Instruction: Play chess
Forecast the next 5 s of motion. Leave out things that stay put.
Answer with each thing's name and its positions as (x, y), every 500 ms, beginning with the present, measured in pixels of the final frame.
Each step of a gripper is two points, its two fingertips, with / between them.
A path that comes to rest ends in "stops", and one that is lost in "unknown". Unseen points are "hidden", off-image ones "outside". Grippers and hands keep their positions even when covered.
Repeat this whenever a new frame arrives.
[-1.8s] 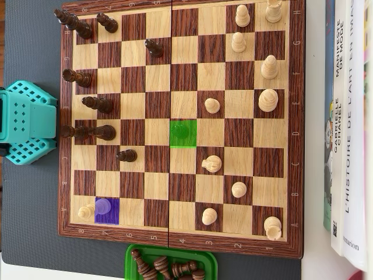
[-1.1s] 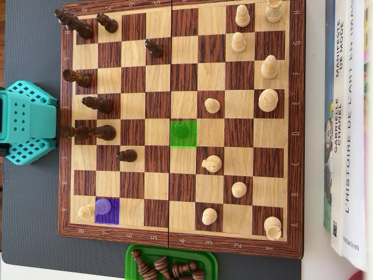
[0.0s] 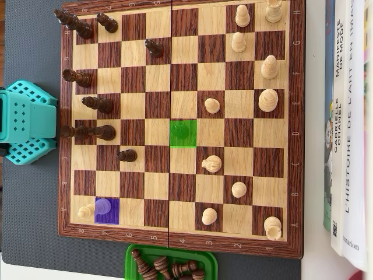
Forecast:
gripper: outside outside outside outside (96, 120)/(92, 134) (120, 128)/(119, 140) (153, 127)/(153, 137) (165, 119)/(164, 135) (172, 121)/(172, 137) (178, 122)/(178, 138) (180, 122)/(180, 137)

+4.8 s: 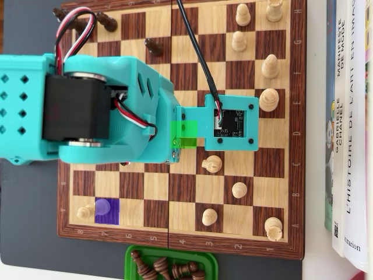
dark brown pawn: hidden hidden hidden hidden hidden (132, 213) (159, 248) (176, 266) (178, 261) stops
gripper: (180, 122)/(180, 138) (179, 120)/(179, 136) (179, 121)/(179, 127) (180, 120)/(180, 124) (147, 152)/(147, 156) (133, 209)/(132, 214) (166, 252)/(164, 257) (169, 262)/(167, 268) (168, 262)/(165, 272) (125, 239)/(122, 251) (97, 199)/(95, 212)

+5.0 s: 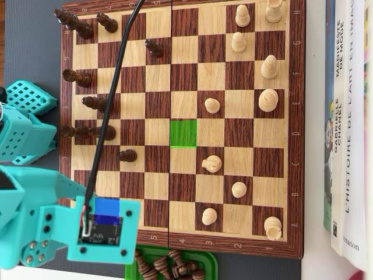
white queen: hidden (95, 209) (95, 209) (95, 209) (95, 209) (95, 209) (95, 209) (95, 209) (95, 209) (95, 210) (100, 202)
gripper: (97, 199)/(95, 212) (88, 208)/(86, 220) (89, 205)/(87, 217) (90, 201)/(88, 212) (93, 204)/(91, 215) (92, 202)/(91, 213) (92, 201)/(90, 211) (92, 201)/(90, 208) (91, 201)/(91, 207) (92, 202)/(91, 209) (97, 196)/(96, 203)

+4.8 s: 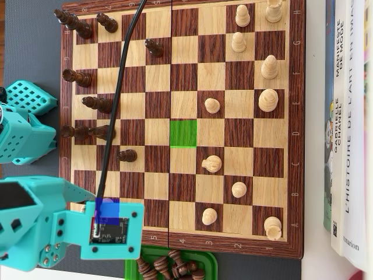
white queen: (97, 208) (104, 193) (122, 175) (141, 157) (154, 147) (167, 137) (177, 128) (176, 128) stops
gripper: (94, 200)/(93, 207) (107, 189)/(106, 196) (122, 160)/(122, 167) (142, 145)/(142, 153) (161, 129)/(162, 136) (174, 115)/(175, 122) (174, 116)/(176, 123) (173, 116)/(174, 123) (174, 119)/(175, 124) (173, 118)/(174, 127) (173, 118)/(175, 132)

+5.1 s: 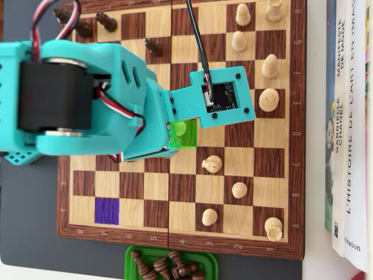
gripper: (173, 117)/(175, 132) (173, 114)/(176, 130) (159, 110)/(161, 128) (126, 110)/(125, 130) (138, 102)/(137, 128) (34, 76)/(32, 117) outside outside outside outside outside

